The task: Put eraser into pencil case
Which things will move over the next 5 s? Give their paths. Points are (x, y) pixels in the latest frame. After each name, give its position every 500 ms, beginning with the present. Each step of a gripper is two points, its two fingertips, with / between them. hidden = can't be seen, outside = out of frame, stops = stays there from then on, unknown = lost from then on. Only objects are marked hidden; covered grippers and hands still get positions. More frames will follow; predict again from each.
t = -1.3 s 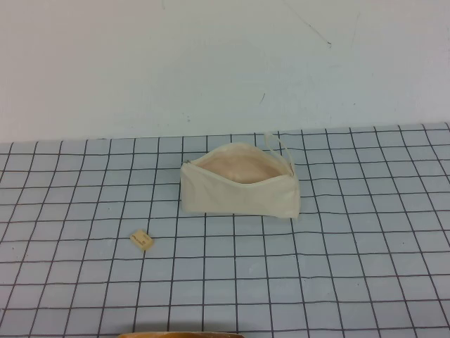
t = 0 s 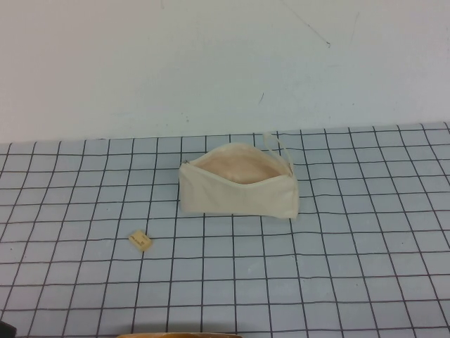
small yellow eraser: (141, 239) (141, 239) (141, 239) (141, 239) (141, 239) (141, 239) (142, 230) hidden hidden hidden hidden
robot's left gripper: outside outside (70, 221)/(78, 223) (117, 228)/(143, 242) (132, 228)/(154, 244) (131, 231)/(153, 247) (135, 239)/(148, 247) (214, 130)/(229, 133) (235, 148)/(260, 155) (226, 117)/(227, 118) (145, 160)/(145, 160)

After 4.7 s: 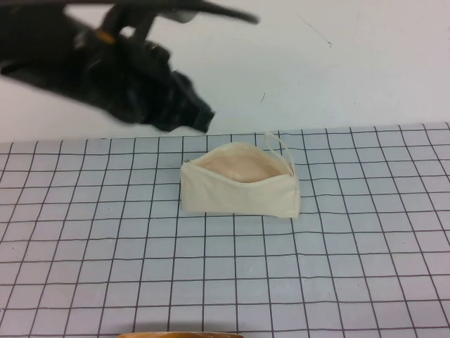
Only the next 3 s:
robot's left gripper: (202, 115)/(202, 115) (105, 211)/(105, 211) (53, 299)/(54, 299) (13, 307)/(14, 307) outside outside outside

